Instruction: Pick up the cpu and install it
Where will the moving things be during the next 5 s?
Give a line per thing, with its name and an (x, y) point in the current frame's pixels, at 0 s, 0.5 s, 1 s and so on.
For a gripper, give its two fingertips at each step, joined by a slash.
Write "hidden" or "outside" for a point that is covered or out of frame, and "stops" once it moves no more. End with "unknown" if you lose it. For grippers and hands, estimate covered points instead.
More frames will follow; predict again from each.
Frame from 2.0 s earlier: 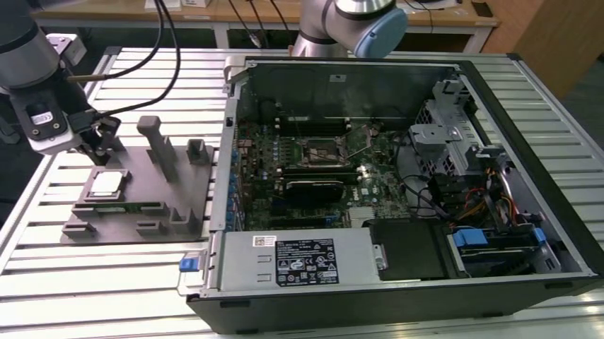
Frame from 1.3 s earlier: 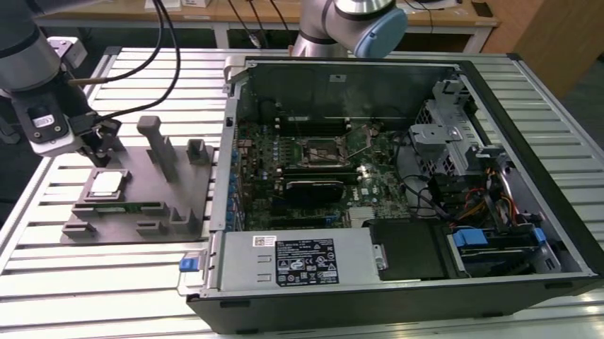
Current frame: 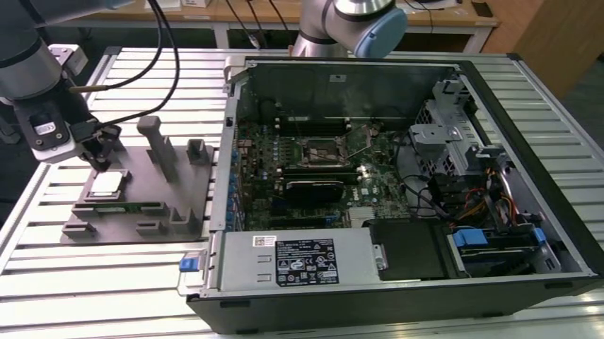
gripper: (106, 167)/(105, 167) (105, 170)/(105, 170) (105, 175)/(105, 175) (106, 178)/(106, 178) (106, 180)/(106, 180) (107, 181)/(106, 181) (107, 181)/(106, 181) (107, 182)/(106, 181) (114, 182)/(99, 181) (119, 181)/(94, 181) (120, 181)/(92, 181)

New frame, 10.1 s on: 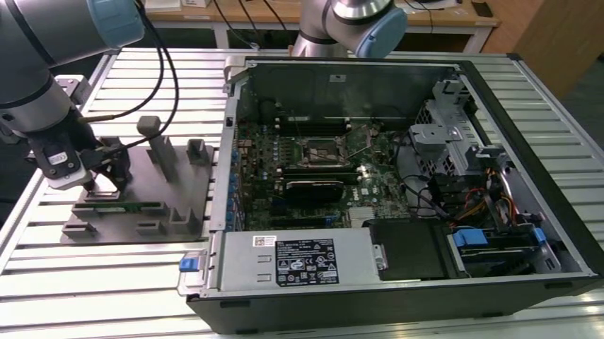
silver square CPU: (107, 183) (107, 183) (107, 183) (105, 181) (104, 179) (102, 177) (101, 175) (98, 173) (95, 169) (92, 165) (88, 161)
gripper: (123, 186)/(94, 186) (122, 186)/(95, 186) (122, 186)/(96, 186) (120, 184)/(95, 184) (119, 182)/(93, 182) (118, 180)/(92, 180) (117, 179)/(91, 179) (115, 176)/(89, 176) (112, 172)/(86, 172) (109, 168)/(82, 168) (106, 163)/(78, 163)

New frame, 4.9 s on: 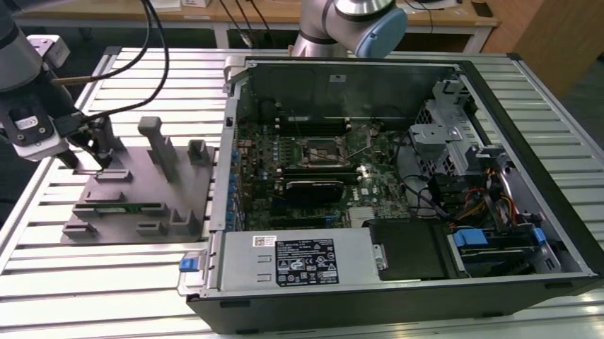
silver square CPU: (89, 162) (85, 157) (80, 152) (76, 146) (72, 140) (67, 134) (62, 127) (57, 120) (52, 113) (47, 107) (42, 101)
gripper: (107, 164)/(79, 164) (104, 159)/(75, 159) (100, 154)/(71, 154) (96, 148)/(66, 148) (92, 142)/(62, 142) (87, 135)/(56, 135) (83, 128)/(51, 129) (79, 122)/(46, 122) (74, 115)/(41, 115) (71, 109)/(37, 109) (66, 102)/(32, 102)

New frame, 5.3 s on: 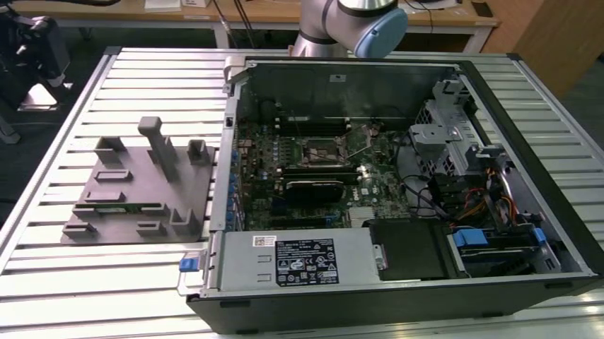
silver square CPU: (40, 97) (36, 92) (32, 87) (29, 83) (34, 82) (43, 82) (53, 82) (62, 82) (72, 81) (82, 81) (93, 81)
gripper: (64, 98)/(29, 99) (61, 93)/(26, 94) (56, 86)/(21, 87) (55, 83)/(18, 84) (57, 83)/(21, 84) (67, 83)/(31, 84) (78, 83)/(42, 84) (87, 83)/(51, 84) (96, 83)/(60, 84) (106, 83)/(71, 84) (116, 83)/(81, 84)

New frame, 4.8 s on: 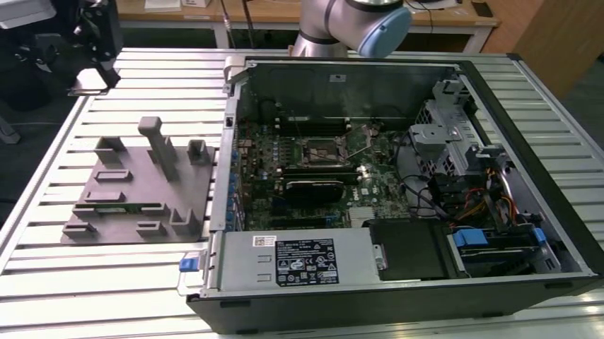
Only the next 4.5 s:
silver square CPU: (89, 81) (100, 81) (110, 81) (121, 80) (130, 80) (138, 80) (146, 80) (152, 80) (159, 80) (163, 80)
gripper: (112, 83)/(77, 84) (122, 83)/(87, 84) (133, 83)/(97, 84) (143, 83)/(108, 84) (152, 83)/(117, 84) (160, 83)/(125, 84) (167, 83)/(132, 84) (174, 83)/(139, 84) (181, 83)/(146, 84) (187, 83)/(152, 84)

